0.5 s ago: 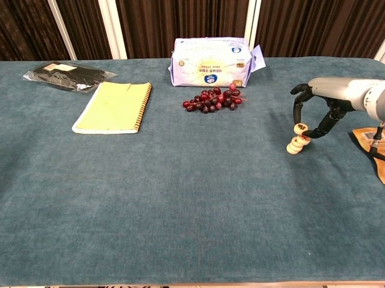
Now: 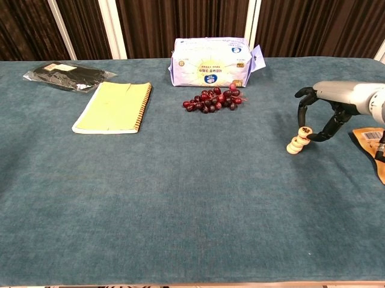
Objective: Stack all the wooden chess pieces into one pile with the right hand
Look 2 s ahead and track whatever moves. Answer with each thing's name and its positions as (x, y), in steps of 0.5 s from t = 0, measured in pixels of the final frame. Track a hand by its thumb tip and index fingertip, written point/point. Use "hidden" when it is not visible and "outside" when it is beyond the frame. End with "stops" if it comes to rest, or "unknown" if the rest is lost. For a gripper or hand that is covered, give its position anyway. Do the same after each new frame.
right robot hand: (308, 137)/(302, 127) (311, 140)/(304, 129) (309, 140)/(301, 128) (307, 138)/(298, 127) (316, 113)/(302, 90)

